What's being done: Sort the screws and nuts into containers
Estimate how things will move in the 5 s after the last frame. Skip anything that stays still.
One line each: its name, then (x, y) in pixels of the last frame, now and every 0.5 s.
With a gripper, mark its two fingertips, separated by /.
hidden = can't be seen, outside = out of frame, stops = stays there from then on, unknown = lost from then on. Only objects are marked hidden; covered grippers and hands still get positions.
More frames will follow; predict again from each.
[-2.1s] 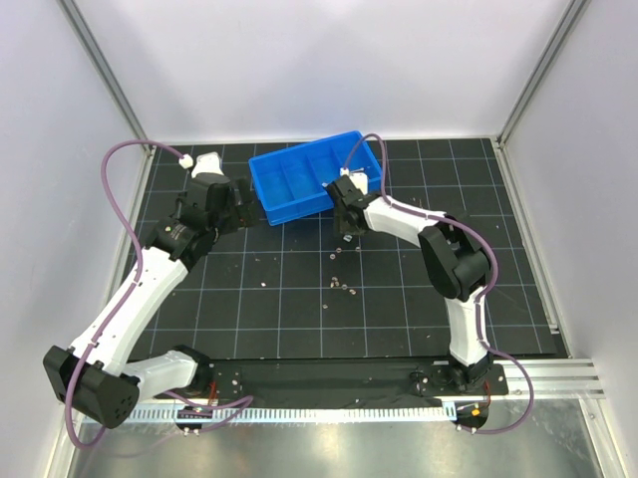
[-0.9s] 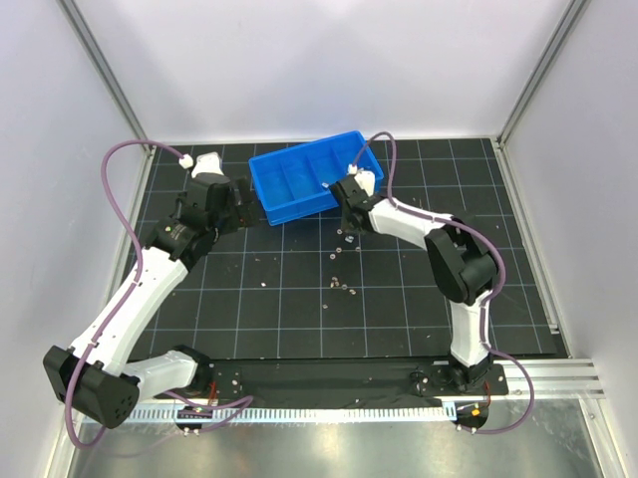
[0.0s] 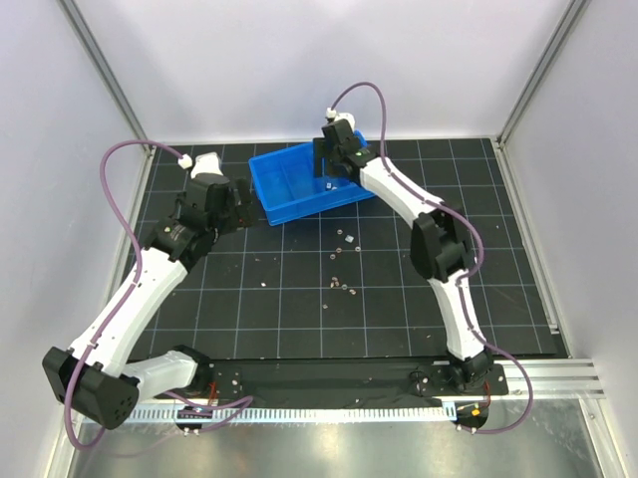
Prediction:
square silver nut: (349, 238) (349, 238) (349, 238) (349, 238) hidden hidden (332, 180) stops
right gripper: (318, 176)/(337, 175) (352, 226)/(373, 227) (341, 236)/(358, 240) (345, 240)/(355, 242) (345, 239)/(352, 241) (337, 219)/(345, 220) (323, 184)/(335, 184) (339, 191)/(359, 192) (362, 249)/(377, 248) (355, 250)/(364, 249) (353, 249)/(359, 248)

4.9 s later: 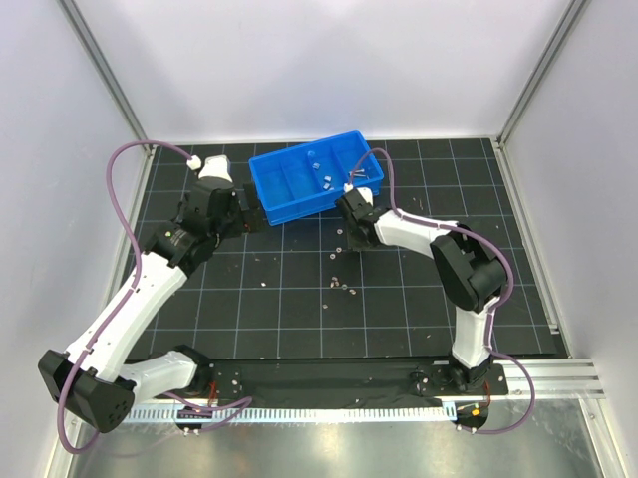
left gripper: (257, 231)/(236, 234) (257, 231)/(236, 234) (257, 231)/(236, 234) (258, 231)/(237, 234) (274, 234)/(252, 236) (330, 242)/(308, 239) (354, 239)/(336, 234) (352, 243)/(338, 237) (346, 237)/(338, 234) stops
right gripper: (354, 250)/(360, 249) (350, 244)/(356, 243) (326, 207)/(332, 206) (305, 188)/(315, 187) (327, 191)/(348, 191) (403, 223)/(425, 227) (407, 230)/(428, 234) stops

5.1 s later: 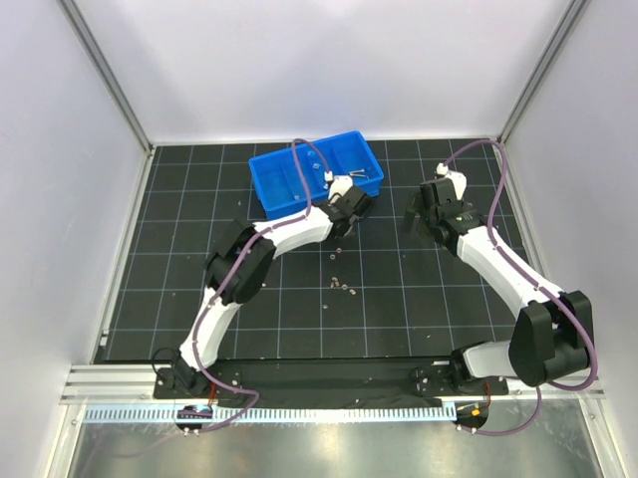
silver hex nut: hidden (336, 236) hidden hidden hidden hidden hidden hidden (292, 186) stops
left gripper: (342, 236)/(338, 234) (346, 230)/(334, 228) (347, 240)/(334, 236) (344, 241)/(334, 238) (341, 239)/(335, 237) (331, 219)/(326, 218) (323, 200)/(312, 198) (335, 214)/(312, 210) (353, 248)/(334, 243) (347, 259)/(335, 254) (344, 255)/(337, 251)

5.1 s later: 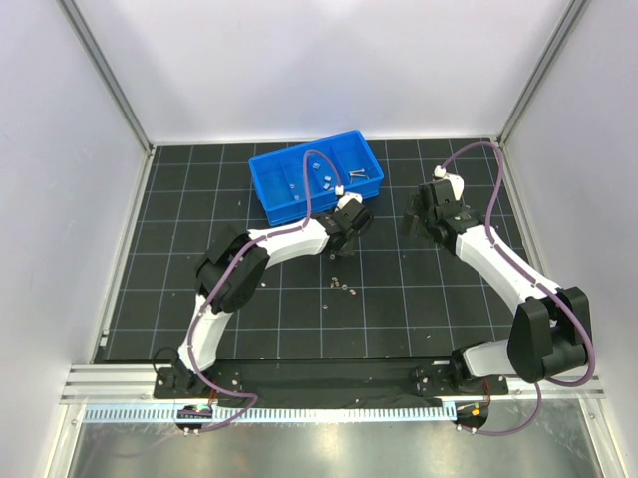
left gripper: (343, 254)/(337, 251) (329, 219)/(324, 217) (315, 178)/(306, 177) (338, 207)/(319, 202) (351, 253)/(332, 247) (347, 263)/(332, 258) (342, 261)/(331, 257) (338, 260)/(332, 257) (331, 247)/(325, 245) (320, 222)/(313, 221) (336, 255)/(324, 252)

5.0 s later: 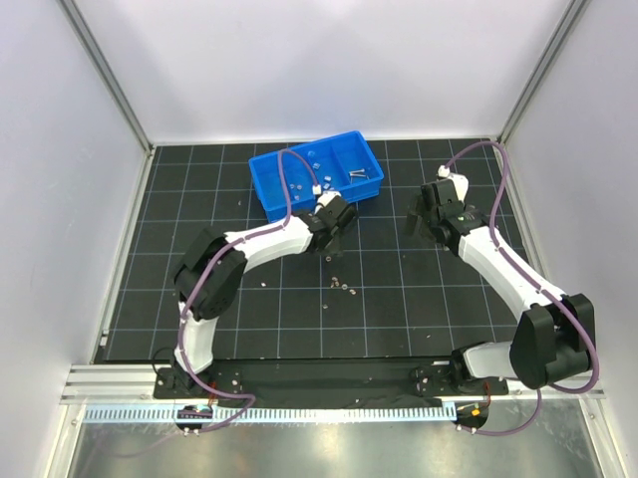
silver hex nut: (328, 258) hidden hidden hidden hidden hidden hidden (306, 186) stops
left gripper: (336, 254)/(324, 251) (334, 261)/(324, 258) (332, 261)/(326, 259) (320, 221)/(314, 220) (312, 178)/(302, 177) (331, 229)/(317, 226) (352, 292)/(335, 285) (355, 297)/(339, 291) (354, 295)/(342, 290) (352, 292)/(344, 289) (349, 287)/(343, 284)
right gripper: (409, 234)/(430, 238) (409, 234)/(430, 238) (409, 234)/(430, 238) (409, 234)/(430, 238) (408, 232)/(429, 236) (410, 235)/(431, 239) (412, 240)/(433, 245) (414, 245)/(435, 250) stops

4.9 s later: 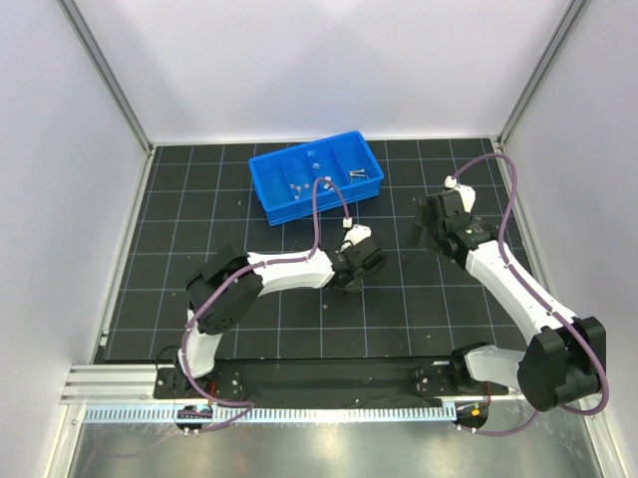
left gripper: (351, 290)/(344, 287) (327, 238)/(322, 236) (306, 177)/(298, 176) (328, 210)/(311, 207) (362, 283)/(343, 275) (362, 297)/(352, 291) (360, 296)/(353, 291) (352, 287)/(347, 283) (323, 248)/(318, 245) (283, 186)/(276, 185) (290, 193)/(273, 192)
right gripper: (414, 245)/(435, 250) (413, 245)/(434, 250) (411, 242)/(432, 247) (411, 241)/(432, 245) (415, 249)/(436, 254) (418, 255)/(439, 261) (418, 256)/(439, 262) (418, 257)/(439, 263) (416, 255)/(437, 261) (413, 250)/(433, 256) (412, 250)/(433, 256)

